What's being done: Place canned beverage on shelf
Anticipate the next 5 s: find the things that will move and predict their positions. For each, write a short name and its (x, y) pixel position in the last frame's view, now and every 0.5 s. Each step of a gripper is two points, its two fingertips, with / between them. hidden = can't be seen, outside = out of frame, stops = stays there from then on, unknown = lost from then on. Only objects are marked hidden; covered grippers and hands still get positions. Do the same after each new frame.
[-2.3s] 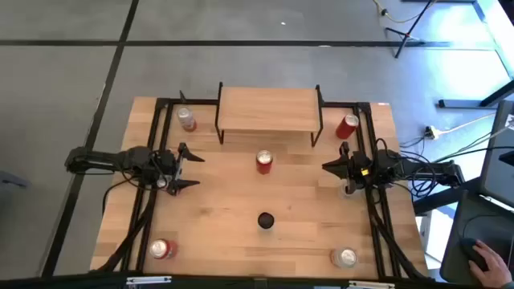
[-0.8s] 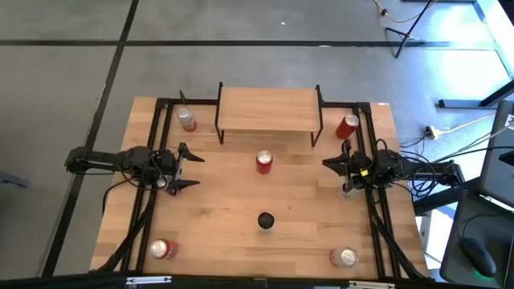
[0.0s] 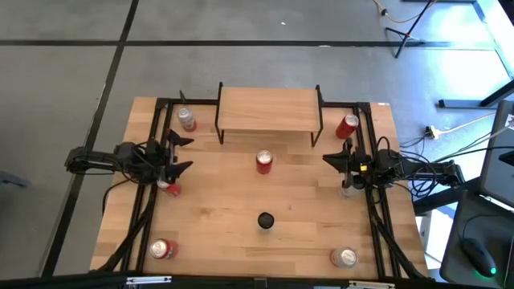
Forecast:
red soda can: (264, 162) (264, 162) (264, 162) (264, 162) (264, 162) (264, 162) (264, 162) (264, 162) (265, 162) (265, 163) (255, 144)
robot's left gripper: (194, 141)/(193, 162) (198, 131)/(201, 149) (196, 113)/(197, 130) (212, 101)/(222, 114) (242, 109)/(248, 124) (266, 134)/(272, 152) (267, 145)/(273, 162) (263, 147)/(270, 164) (263, 147)/(270, 163) (263, 152)/(270, 167) (262, 153)/(268, 164)
robot's right gripper: (323, 158)/(323, 157) (325, 152)/(325, 151) (333, 141)/(333, 141) (333, 140)/(333, 139) (331, 142)/(331, 141) (328, 145)/(328, 145) stops

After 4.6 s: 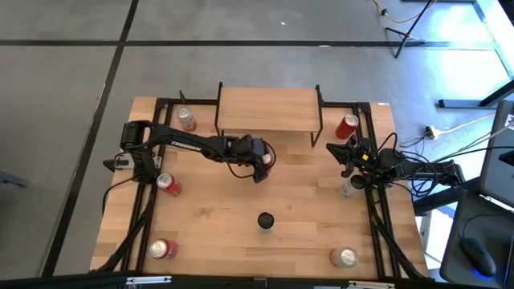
red soda can: (265, 163) (252, 139) (240, 116) (230, 96) stops
robot's left gripper: (263, 153)/(269, 166) (261, 151)/(267, 162) (237, 114)/(245, 125) (223, 83)/(233, 93) (227, 85)/(236, 94) (227, 87)/(236, 95) (226, 84)/(238, 97) (233, 63)/(246, 77) (232, 80)/(244, 97) (238, 90)/(248, 109) (240, 95)/(248, 115)
robot's right gripper: (327, 146)/(327, 146) (327, 146)/(327, 145) (328, 143)/(328, 142) (328, 142)/(328, 141) (327, 143)/(328, 142) (328, 142)/(328, 142) (329, 141)/(329, 140) (333, 137)/(335, 133) (346, 115)/(360, 111) (345, 116)/(359, 115) (345, 118)/(358, 119)

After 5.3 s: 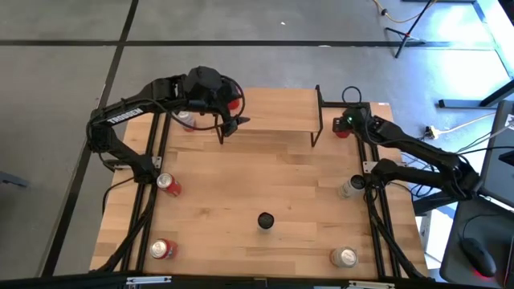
red soda can: (347, 127) (345, 130) (343, 133) (341, 136) (333, 141) (322, 156) (305, 164) (299, 164) stops
robot's left gripper: (242, 98)/(249, 119) (242, 98)/(249, 119) (242, 98)/(249, 119) (241, 100)/(248, 120) (243, 105)/(249, 126) (243, 106)/(249, 127) (243, 133)/(246, 154) (234, 138)/(236, 159) (257, 145)/(263, 163) (287, 150)/(296, 166) (297, 150)/(305, 168)
robot's right gripper: (343, 120)/(356, 121) (343, 121)/(356, 121) (344, 122)/(353, 122) (343, 129)/(352, 128) (336, 136)/(343, 134) (323, 152)/(330, 147) (305, 161)/(309, 153) (296, 163)/(302, 152) (307, 155)/(312, 140) (328, 149)/(331, 133) (330, 152)/(333, 136)

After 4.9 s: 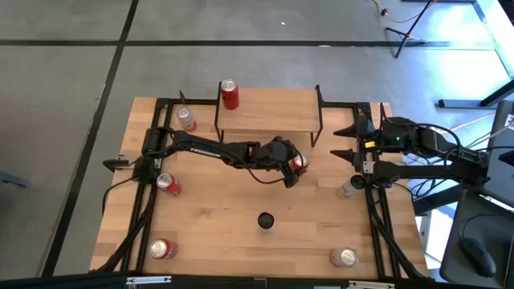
red soda can: (299, 165) (299, 165) (299, 165) (279, 151) (260, 136) (233, 130) (230, 124) (228, 116) (227, 109) stops
robot's left gripper: (298, 152)/(306, 170) (301, 148)/(308, 165) (300, 153)/(307, 169) (296, 148)/(301, 160) (260, 124)/(264, 138) (227, 116)/(233, 130) (230, 112)/(235, 125) (228, 105)/(233, 117) (226, 99)/(232, 111) (228, 97)/(234, 109) (226, 95)/(234, 108)
robot's right gripper: (330, 151)/(333, 135) (331, 154)/(333, 137) (332, 155)/(334, 139) (331, 147)/(337, 133) (330, 142)/(337, 128) (314, 140)/(321, 127) (306, 143)/(313, 130) stops

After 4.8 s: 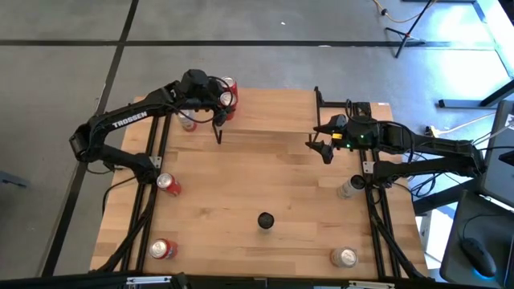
slim silver can with black top: (266, 223) (266, 223) (266, 223) (266, 223) (266, 223) (266, 223) (266, 223) (266, 223) (266, 223) (265, 197) (264, 170)
robot's left gripper: (227, 95)/(234, 109) (226, 95)/(235, 108) (224, 79)/(233, 94) (201, 102)/(210, 113) (184, 140)/(195, 148) (220, 168)/(224, 183) (211, 195)/(214, 214) (205, 204)/(207, 224) (205, 203)/(207, 223) (206, 199)/(208, 219) (208, 195)/(211, 215)
robot's right gripper: (306, 142)/(313, 130) (306, 141)/(314, 129) (306, 141)/(314, 129) (306, 144)/(313, 132) (306, 145)/(313, 131) (305, 178)/(303, 163) (287, 223)/(282, 205) (273, 230)/(271, 211) (262, 232)/(263, 213) (261, 230)/(262, 214) (259, 210)/(260, 197)

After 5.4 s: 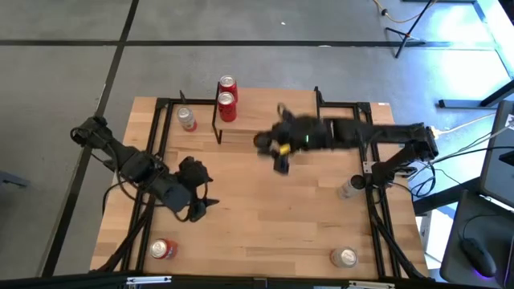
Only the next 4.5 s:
slim silver can with black top: (263, 149) (260, 128) (257, 107) (254, 97) (252, 92) stops
robot's left gripper: (213, 182)/(218, 200) (213, 153)/(220, 169) (199, 135)/(203, 151) (199, 136)/(203, 152) (199, 134)/(204, 149) (199, 129)/(205, 144) (199, 129)/(205, 144) (199, 129)/(206, 144) (206, 132)/(211, 148) (210, 136)/(218, 150)
robot's right gripper: (259, 149)/(262, 137) (259, 102)/(262, 92) (254, 99)/(258, 91) (247, 96)/(252, 88) (248, 87)/(253, 80) (247, 88)/(253, 80) (244, 89)/(253, 78) (265, 88)/(275, 74) (313, 145)/(323, 131) (340, 172)/(353, 160)

